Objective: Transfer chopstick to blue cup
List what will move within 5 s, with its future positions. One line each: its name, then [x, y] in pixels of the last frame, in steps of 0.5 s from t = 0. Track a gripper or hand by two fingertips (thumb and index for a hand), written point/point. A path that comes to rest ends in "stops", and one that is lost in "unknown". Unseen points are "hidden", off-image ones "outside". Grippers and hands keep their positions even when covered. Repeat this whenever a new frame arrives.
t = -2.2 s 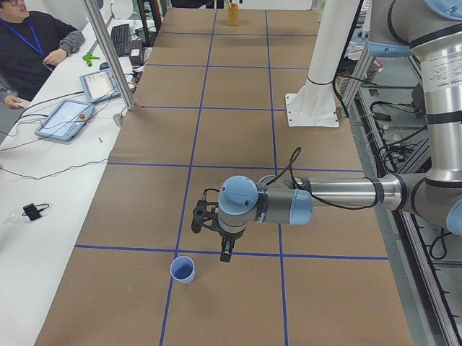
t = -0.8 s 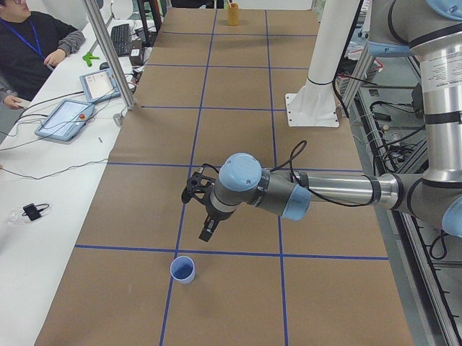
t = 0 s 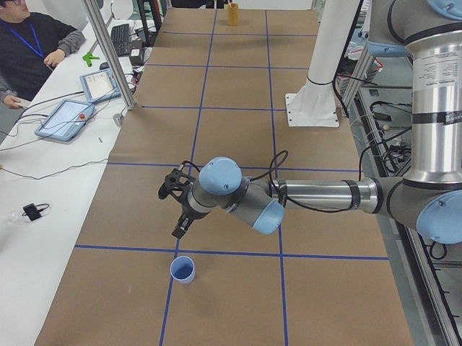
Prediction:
blue cup: [183, 270] [183, 270] [183, 270] [183, 270] [182, 258] [181, 228] [187, 185] [195, 137] [212, 103] [221, 99] [226, 97]
left gripper: [176, 239]/[179, 234] [171, 268]/[173, 262] [165, 297]/[168, 290] [170, 297]/[172, 288] [172, 279]/[175, 270] [169, 248]/[171, 240] [179, 200]/[181, 193] [194, 146]/[195, 139] [213, 108]/[214, 103] [221, 103]/[222, 99] [227, 100]/[228, 95]

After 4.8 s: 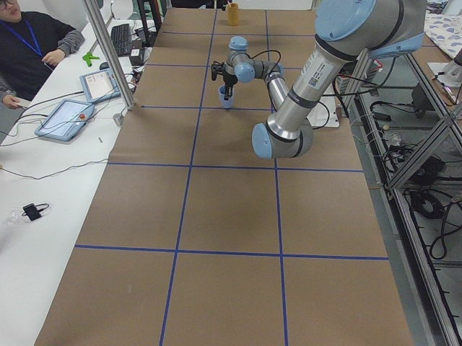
left gripper: [227, 100]/[227, 96] [228, 98]/[229, 94] [229, 96]/[230, 92] [224, 98]/[225, 93] [201, 112]/[200, 107] [177, 128]/[176, 122] [150, 198]/[156, 196] [158, 222]/[163, 220] [168, 243]/[172, 239] [178, 260]/[180, 256] [178, 259]/[181, 255]
hand on the right: [44, 57]/[42, 62] [44, 56]/[42, 61] [45, 56]/[42, 61] [45, 56]/[42, 61] [44, 57]/[41, 63] [43, 58]/[40, 64] [40, 45]/[36, 49] [40, 48]/[37, 52] [41, 51]/[39, 56] [42, 55]/[40, 60] [45, 57]/[43, 63]

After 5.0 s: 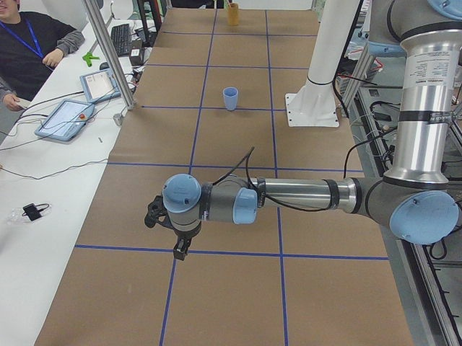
left gripper: [178, 259]/[180, 255] [180, 259]/[182, 255] [182, 258]/[184, 254] [182, 257]/[184, 253] [181, 256]/[183, 252] [183, 256]/[185, 252] [184, 256]/[186, 252] [185, 257]/[187, 253] [187, 258]/[189, 254] stops
hand on the left: [19, 99]/[24, 108] [20, 99]/[24, 107] [21, 98]/[24, 107] [22, 98]/[24, 107] [22, 98]/[24, 107] [22, 98]/[24, 107] [22, 98]/[24, 107] [22, 98]/[24, 107] [23, 82]/[25, 90] [29, 65]/[33, 71] [38, 49]/[43, 54]
hand on the right: [45, 57]/[43, 63] [46, 57]/[43, 62] [46, 57]/[44, 62] [46, 57]/[44, 63] [46, 58]/[44, 65] [46, 58]/[44, 65] [46, 58]/[44, 65] [46, 58]/[44, 65] [48, 54]/[50, 62] [51, 45]/[54, 54] [56, 36]/[56, 44]

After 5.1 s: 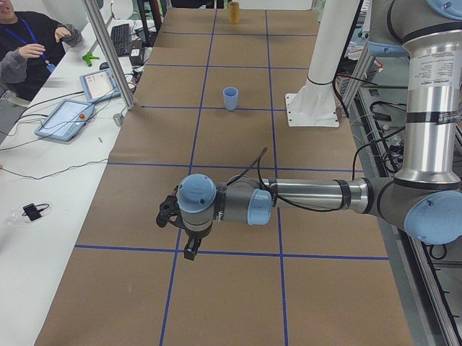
pink chopstick: hidden hidden hidden hidden hidden [206, 38] [214, 54] [222, 71] [228, 82] [228, 86] [226, 89]
left gripper: [189, 260]/[191, 256] [190, 260]/[192, 255] [191, 259]/[194, 255] [196, 259]/[198, 255] [203, 259]/[204, 255] [209, 260]/[210, 256] [211, 262]/[212, 257] [213, 264]/[215, 259] stops
right gripper: outside outside outside outside outside [197, 21]/[198, 19] [205, 39]/[206, 37] [213, 56]/[214, 54] [219, 68]/[220, 66] [221, 73]/[222, 70] [222, 76]/[222, 71]
hand on the right: [57, 33]/[57, 41] [64, 21]/[66, 25] [71, 9]/[75, 9] outside outside outside outside outside outside outside outside

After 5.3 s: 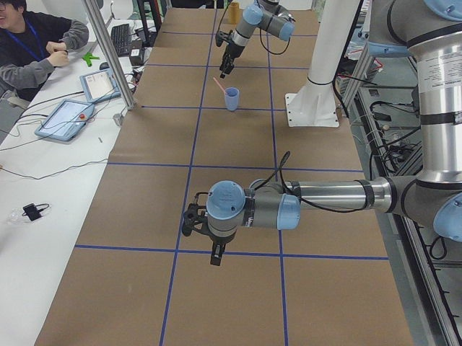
green-handled reacher tool: [99, 39] [99, 39] [99, 39] [99, 39] [99, 39] [98, 39] [98, 40] [98, 40] [98, 40] [94, 36] [90, 32]
left gripper: [215, 265]/[217, 260] [215, 265]/[216, 260] [215, 267]/[217, 262] [217, 271]/[219, 266] [219, 272]/[221, 267] [221, 273]/[223, 268] [224, 274]/[226, 269] stops
right gripper: [222, 78]/[222, 71] [218, 70]/[216, 64] [210, 56]/[209, 50] [201, 39]/[200, 34] [214, 30]/[213, 25] [228, 21]/[227, 17] [241, 12]/[241, 9] [243, 8]/[241, 5] stops
hand on the left: [64, 52]/[69, 55] [72, 43]/[78, 44] [79, 44]/[86, 44] [86, 50]/[92, 53] [87, 52]/[92, 55] [87, 53]/[92, 56] [87, 54]/[92, 58] [87, 54]/[93, 57] [87, 53]/[93, 57] [83, 51]/[89, 54] [79, 48]/[85, 52]
hand on the right: [49, 45]/[49, 52] [55, 34]/[60, 41] [55, 36]/[59, 43] [52, 46]/[52, 52] [53, 50]/[51, 56] [53, 53]/[51, 60] stops

